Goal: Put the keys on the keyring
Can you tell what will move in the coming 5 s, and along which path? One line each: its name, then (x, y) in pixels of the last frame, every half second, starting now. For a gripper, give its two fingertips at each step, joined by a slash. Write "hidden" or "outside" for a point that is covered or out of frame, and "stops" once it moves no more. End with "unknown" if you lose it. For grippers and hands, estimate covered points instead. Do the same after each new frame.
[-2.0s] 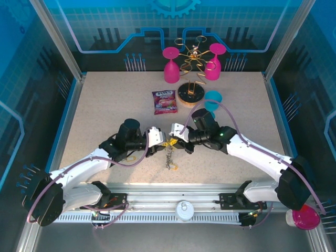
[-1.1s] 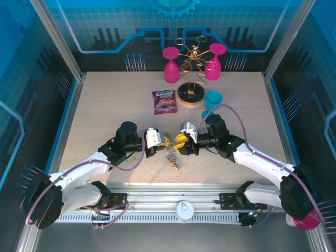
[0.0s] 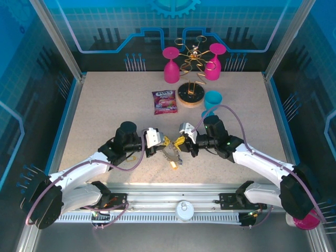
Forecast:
key with yellow tag: (173, 164) (172, 166) (172, 167) (170, 168) (167, 169) stops
key with blue tag: (180, 161) (177, 167) (175, 167) (174, 169) (172, 169) (172, 169) (172, 170) (172, 170) (174, 170) stops

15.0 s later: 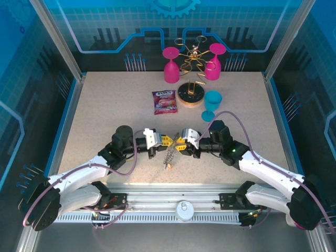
metal disc with keyrings: (171, 149) (173, 152) (171, 152) (167, 152) (171, 150) (175, 151) (174, 152) (168, 150) (162, 148) (166, 149) (175, 151)
key with yellow tag: (169, 165) (172, 167) (166, 168) (159, 169) (167, 160) (176, 163) (174, 166) (164, 165) (154, 164) (152, 161) (156, 157)
key with blue tag: (166, 166) (173, 170) (172, 170) (169, 170) (174, 166) (186, 159) (183, 164) (174, 164) (166, 163) (166, 166) (172, 170)
robot's left gripper: (173, 141)/(173, 142) (173, 143)/(173, 143) (173, 143)/(173, 143) (174, 143)/(174, 143) (174, 143)/(174, 143) (173, 142)/(173, 142) (172, 142)/(172, 142) (161, 128)/(168, 141) (122, 117)/(137, 118) (120, 122)/(134, 119) (121, 122)/(134, 119)
robot's right gripper: (176, 147)/(177, 143) (177, 145)/(179, 138) (176, 148)/(176, 144) (173, 147)/(173, 147) (174, 144)/(174, 144) (177, 140)/(178, 139) (178, 140)/(178, 140) (179, 140)/(179, 140) (162, 136)/(162, 136) (183, 145)/(183, 145) (201, 152)/(201, 148)

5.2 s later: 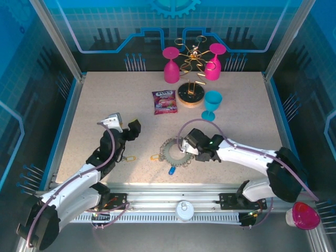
robot's left gripper: (122, 122)/(136, 120) (131, 124)/(143, 123) (152, 140)/(161, 137) (158, 145)/(166, 141) stops
robot's right gripper: (202, 152)/(203, 145) (189, 149)/(193, 146) (185, 162)/(188, 161) (185, 163)/(188, 162) (184, 164)/(188, 163) (183, 162)/(186, 161) (181, 164)/(184, 163) (181, 164)/(185, 164) (182, 164)/(185, 163) (181, 166)/(184, 165) (180, 165)/(182, 165)

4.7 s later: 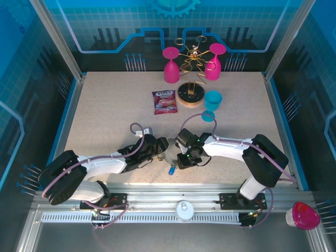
metal disc with keyrings: (175, 152) (174, 151) (174, 150) (175, 149) (175, 149) (180, 147) (170, 145) (173, 149) (170, 153) (167, 152) (167, 154)
key with yellow tag: (156, 157) (156, 157) (157, 158) (158, 158) (159, 159) (176, 162) (167, 164) (170, 167) (169, 170) stops
key with blue tag: (172, 170) (172, 169) (174, 167) (177, 164) (179, 162) (186, 146) (175, 148) (174, 150) stops
robot's left gripper: (158, 145)/(166, 142) (157, 146)/(165, 142) (155, 145)/(164, 142) (154, 145)/(163, 141) (152, 134)/(162, 135) (151, 124)/(156, 127) (163, 134)/(164, 139) (165, 139)/(167, 144) (166, 140)/(168, 145) (167, 142)/(168, 146) (167, 145)/(167, 145)
robot's right gripper: (181, 167)/(184, 166) (181, 164)/(181, 164) (188, 164)/(188, 164) (186, 164)/(186, 164) (185, 154)/(185, 154) (180, 137)/(180, 137) (173, 136)/(173, 136) (171, 139)/(171, 139) (169, 143)/(169, 143) stops

